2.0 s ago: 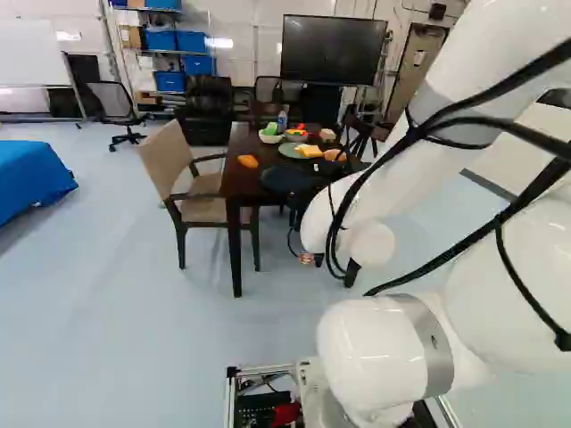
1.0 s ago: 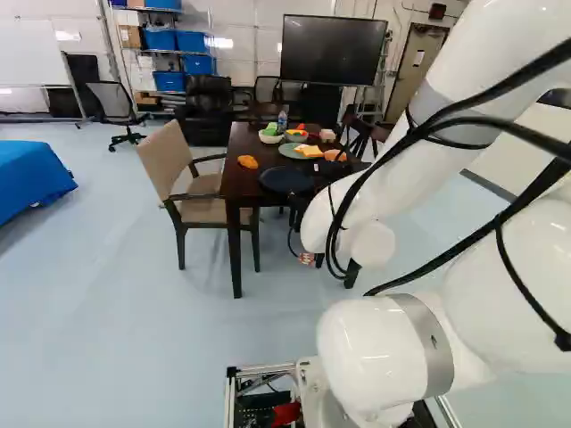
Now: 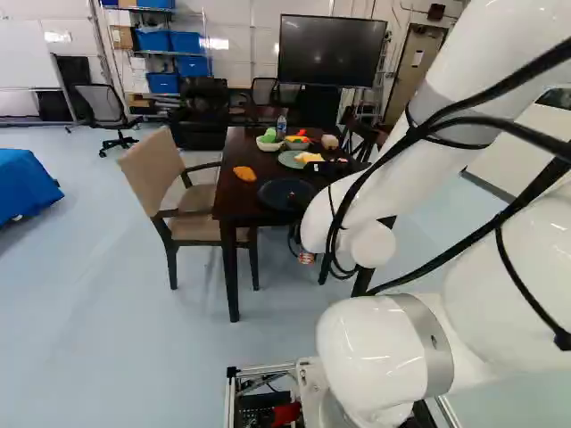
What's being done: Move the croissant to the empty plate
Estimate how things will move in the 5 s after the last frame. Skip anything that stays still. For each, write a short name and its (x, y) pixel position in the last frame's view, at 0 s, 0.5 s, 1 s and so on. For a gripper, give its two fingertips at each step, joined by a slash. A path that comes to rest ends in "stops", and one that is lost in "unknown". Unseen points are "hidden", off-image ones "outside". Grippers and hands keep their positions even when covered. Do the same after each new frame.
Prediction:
orange-brown croissant: (245, 174) (243, 181) stops
robot's right gripper: (295, 196)/(333, 196) (295, 196)/(333, 196) (295, 196)/(333, 196) (294, 188)/(332, 187) (291, 177)/(327, 177) (282, 169)/(318, 168) (270, 164)/(305, 162) (258, 161)/(293, 159) (247, 160)/(281, 157) (237, 160)/(272, 158) (239, 165)/(273, 164)

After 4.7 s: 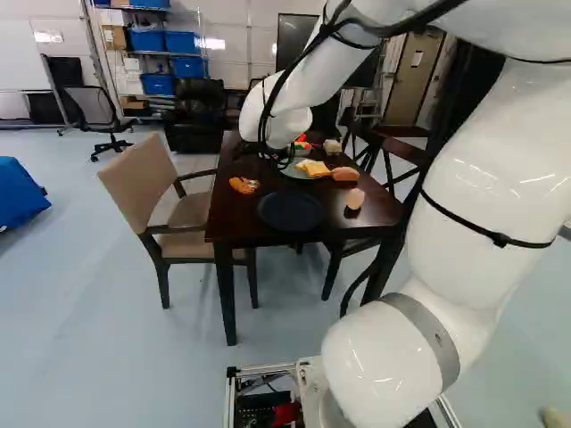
robot's right gripper: (238, 161)/(273, 159) (239, 170)/(273, 168) (236, 173)/(269, 171) (231, 177)/(263, 174) (233, 183)/(262, 174) (230, 190)/(256, 178) (228, 190)/(255, 179) (228, 191)/(254, 181) (230, 192)/(254, 183) (233, 192)/(250, 185) (235, 191)/(247, 186)

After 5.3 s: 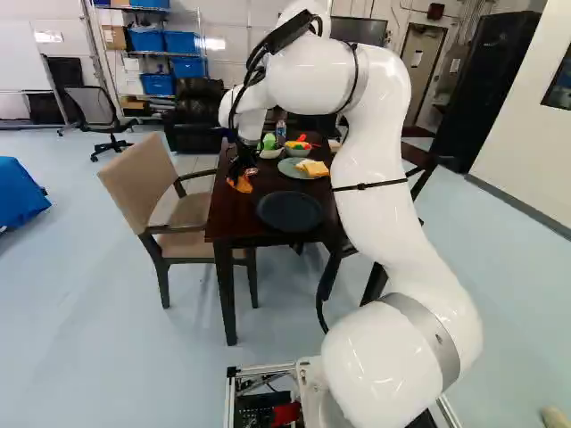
orange-brown croissant: (240, 185) (240, 185) (240, 185) (241, 182) (243, 177) (245, 172) (258, 175) (271, 177) (283, 180) (289, 183) (288, 189)
robot's right gripper: (236, 190)/(246, 186) (238, 190)/(244, 187) (238, 190)/(245, 187) (237, 184)/(244, 181) (237, 177)/(244, 175) (243, 176)/(250, 173) (253, 177)/(261, 175) (266, 180)/(274, 178) (281, 183)/(289, 181) (285, 186)/(294, 184) (285, 194)/(293, 192)

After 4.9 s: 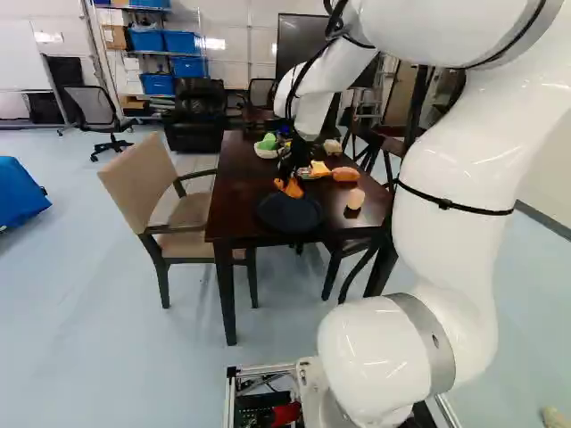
orange-brown croissant: (288, 188) (287, 194) (286, 199) stops
robot's right gripper: (285, 191)/(293, 189) (284, 198)/(294, 195) (275, 197)/(304, 189) (275, 195)/(305, 188) (275, 188)/(306, 181) (276, 182)/(307, 175) (277, 170)/(310, 166) (282, 164)/(315, 158) stops

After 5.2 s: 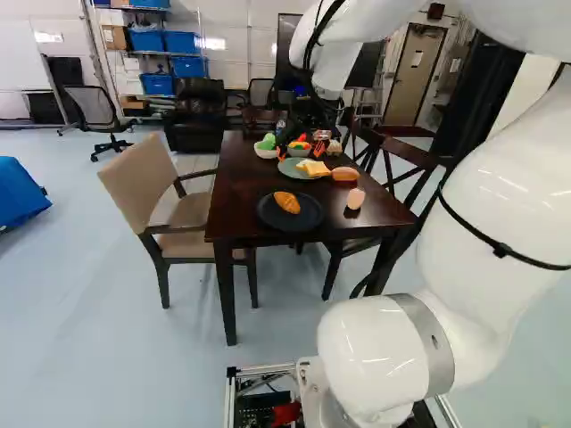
orange-brown croissant: (286, 202) (286, 199) (285, 193) (285, 187) (285, 181) (285, 178) stops
robot's right gripper: (282, 162)/(316, 157) (282, 162)/(316, 157) (282, 162)/(316, 157) (282, 162)/(316, 157) (282, 162)/(316, 157) (282, 162)/(316, 157) (282, 162)/(316, 157) (283, 164)/(316, 158) (284, 167)/(318, 161) (285, 172)/(320, 166) (288, 178)/(322, 172)

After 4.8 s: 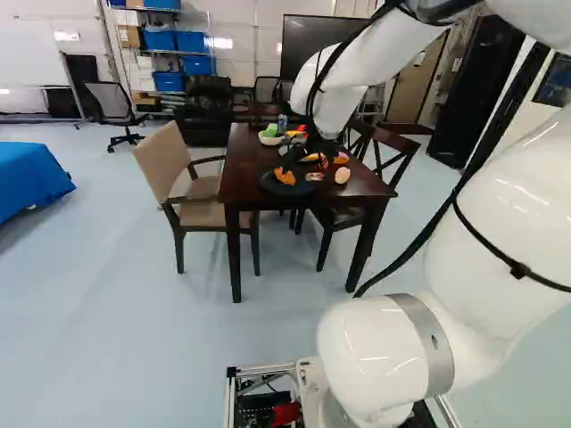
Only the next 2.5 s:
robot's right gripper: (287, 176)/(321, 169) (289, 182)/(324, 176) (292, 187)/(327, 183) (293, 191)/(330, 188) (294, 194)/(331, 192) (294, 196)/(333, 195)

